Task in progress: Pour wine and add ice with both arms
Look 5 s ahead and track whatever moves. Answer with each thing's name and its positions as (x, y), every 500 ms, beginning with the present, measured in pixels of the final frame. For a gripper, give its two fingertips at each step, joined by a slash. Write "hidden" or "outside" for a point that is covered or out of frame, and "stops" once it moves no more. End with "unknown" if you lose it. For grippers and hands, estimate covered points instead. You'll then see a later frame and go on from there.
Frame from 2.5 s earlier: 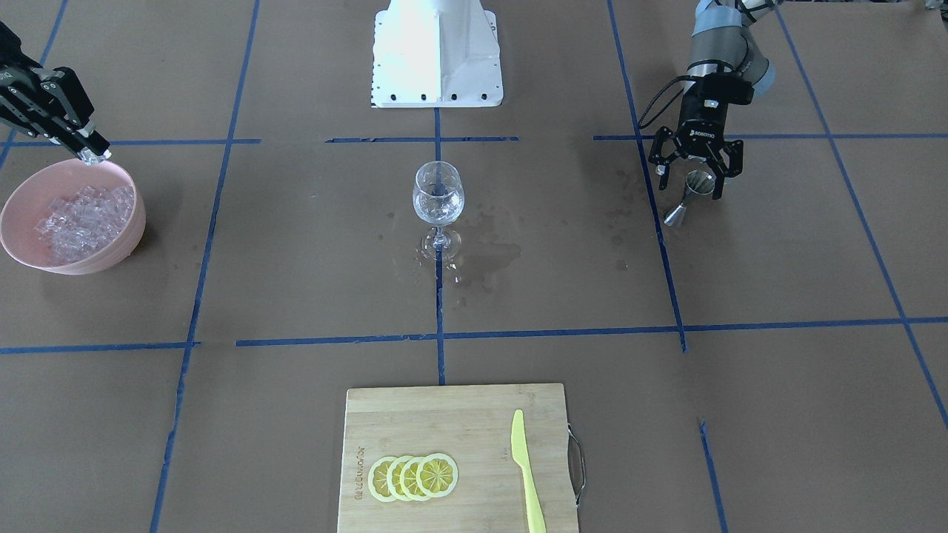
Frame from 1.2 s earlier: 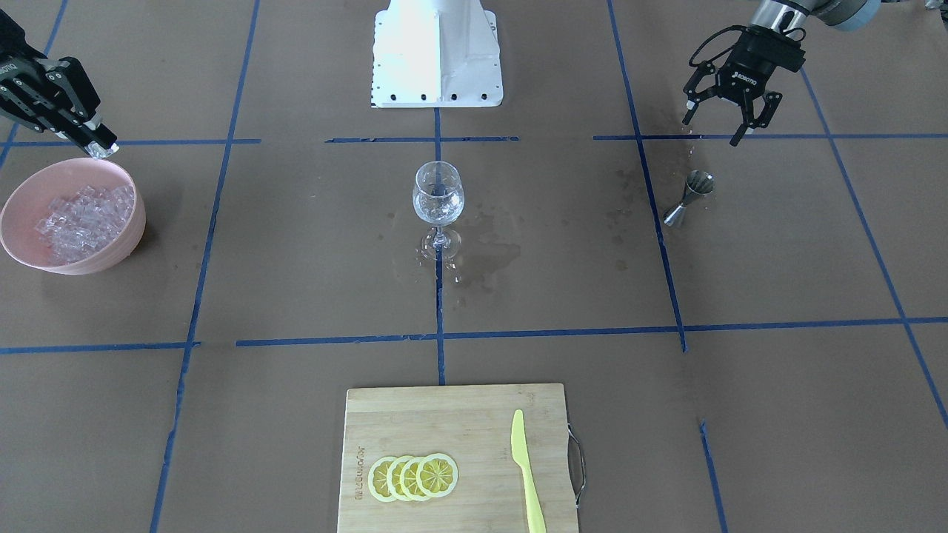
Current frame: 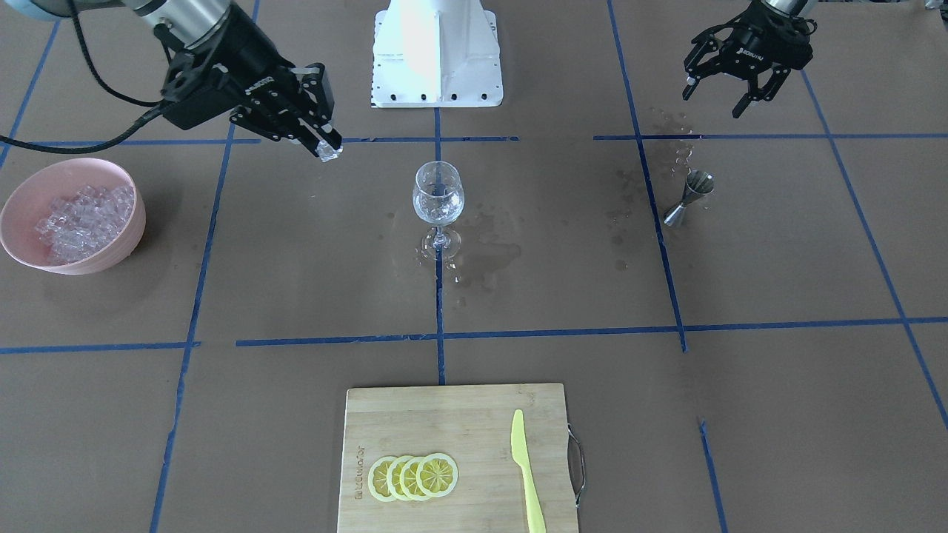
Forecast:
clear ice cube: (329, 151) (405, 152) (422, 157) (432, 181) (438, 203) stops
robot's left gripper: (732, 116)/(686, 99) (734, 101)/(684, 85) (744, 89)/(692, 72) (757, 92)/(703, 76) (800, 104)/(737, 91) (886, 142)/(805, 134) (922, 216)/(838, 206) outside/(947, 253) outside outside outside
robot's right gripper: (338, 147)/(323, 153) (416, 149)/(400, 154) (435, 156)/(419, 161) (439, 157)/(423, 162) (454, 147)/(406, 163) (435, 153)/(379, 169) (353, 196)/(290, 208) (218, 273)/(148, 287) (61, 319)/outside outside outside

